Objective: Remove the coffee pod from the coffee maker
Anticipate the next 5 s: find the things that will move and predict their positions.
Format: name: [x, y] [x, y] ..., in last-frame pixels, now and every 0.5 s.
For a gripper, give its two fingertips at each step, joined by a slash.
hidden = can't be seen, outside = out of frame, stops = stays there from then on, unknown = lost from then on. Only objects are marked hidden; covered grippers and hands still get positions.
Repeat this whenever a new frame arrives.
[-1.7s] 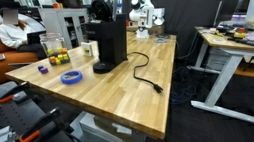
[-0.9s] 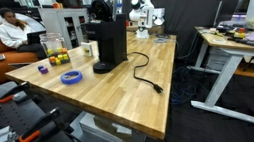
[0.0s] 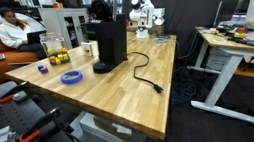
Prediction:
gripper: outside outside outside outside outside outside outside outside outside [84, 5]/[64, 4] [85, 5]/[64, 4]

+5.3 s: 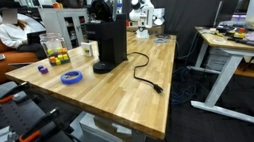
white coffee pod: [96, 25] [96, 25] [96, 25] [96, 25] [96, 25] [96, 25] [96, 25] [96, 25] [96, 24] [96, 22] [96, 14]
gripper: [86, 5]/[66, 4] [93, 13]/[75, 12] [101, 17]/[84, 17] [103, 19]/[86, 18] [103, 19]/[87, 19] [102, 21]/[86, 21] [102, 22]/[86, 21] [101, 23]/[91, 23] [101, 23]/[92, 23] [101, 20]/[93, 20] [101, 11]/[92, 11]

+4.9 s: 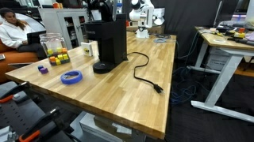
white coffee pod: [96, 15] [92, 5] [79, 6] [66, 7] [59, 9] [57, 12] [57, 17] [58, 24] [55, 29] [53, 33] [52, 38]
gripper: [101, 12]/[92, 12] [97, 1]/[87, 2] outside [66, 0]/[55, 1] [67, 10]/[56, 9] [64, 17]/[53, 17] [64, 20]/[54, 19] [64, 20]/[54, 19] [60, 29]/[50, 27] [58, 36]/[47, 33] [58, 36]/[47, 34]

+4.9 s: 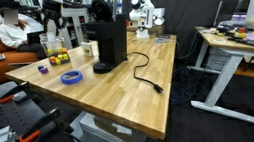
white coffee pod: [51, 37] [54, 42] [56, 46] [58, 51] [61, 54] [62, 56] [63, 56] [69, 61] [72, 64] stops
gripper: [58, 36]/[47, 34] [60, 37]/[50, 35] [62, 45]/[53, 43] [63, 51]/[55, 49] [65, 54]/[58, 51] [67, 56]/[60, 53] [67, 56]/[60, 53] [73, 60]/[66, 58] [75, 64]/[68, 61] [78, 62]/[68, 59] [75, 50]/[63, 46]

